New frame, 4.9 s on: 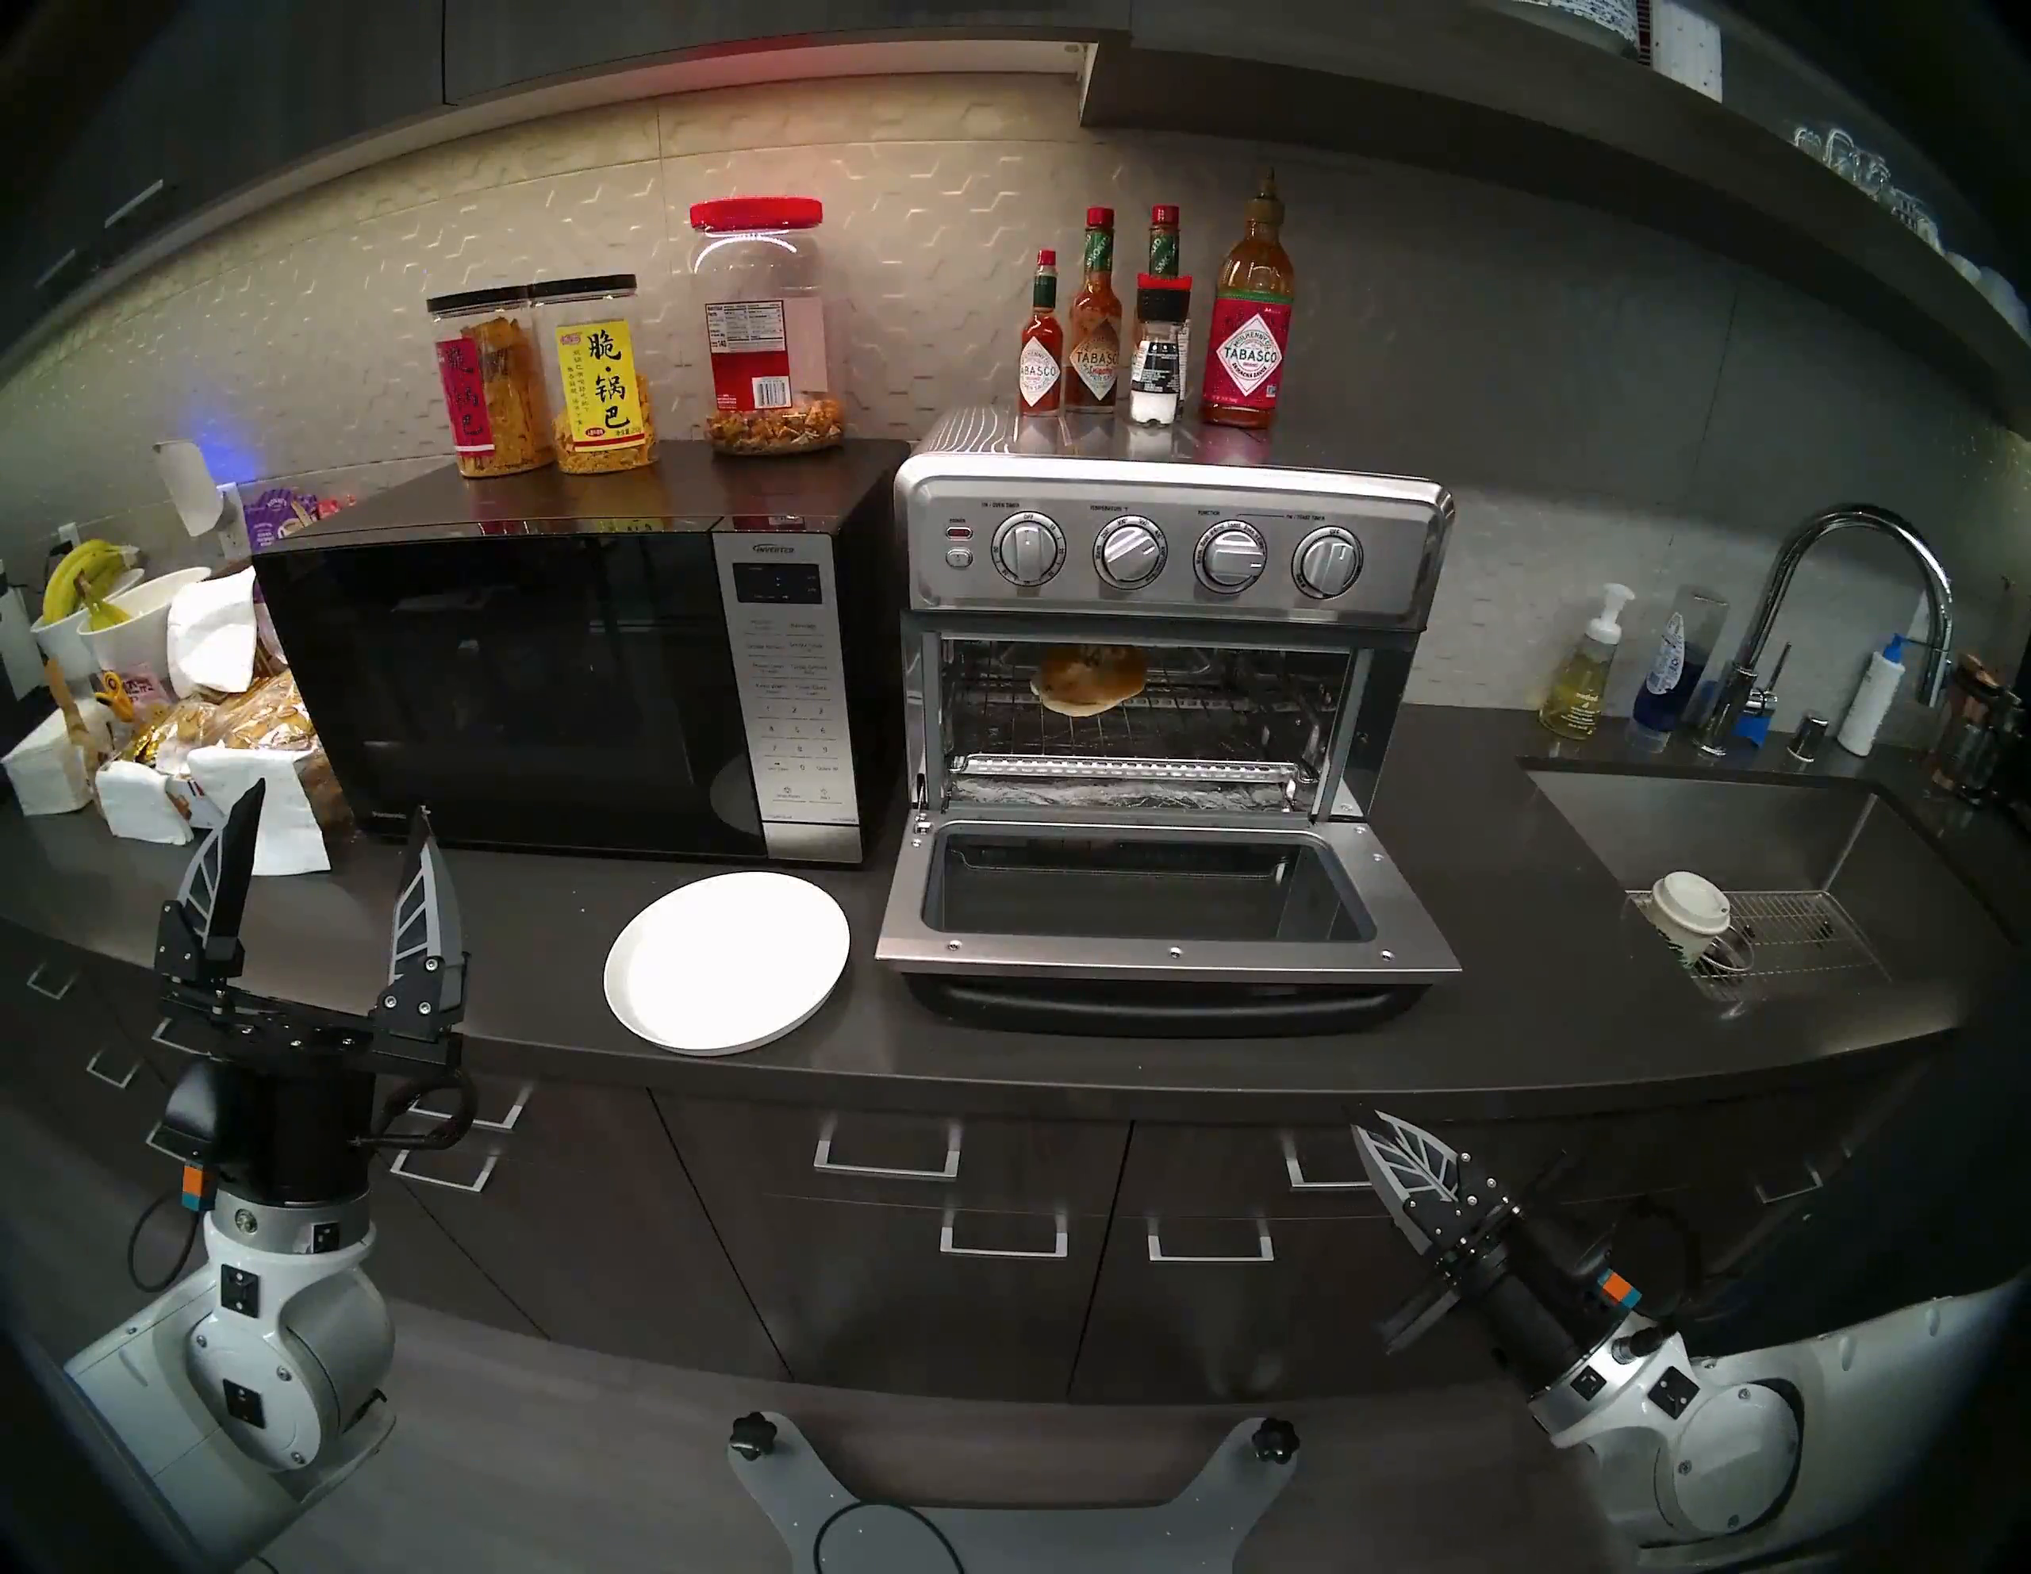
robot's right gripper: (1349, 1109)/(1345, 1112) (1307, 1137)/(1303, 1139) (1255, 1100)/(1251, 1103) (1240, 1080)/(1236, 1082) (1247, 1052)/(1244, 1054) (1239, 1043)/(1235, 1045) (1227, 1045)/(1223, 1047) (1215, 1028)/(1212, 1030) (1215, 1005)/(1211, 1007) (1215, 995)/(1212, 997) (1208, 980)/(1205, 981)

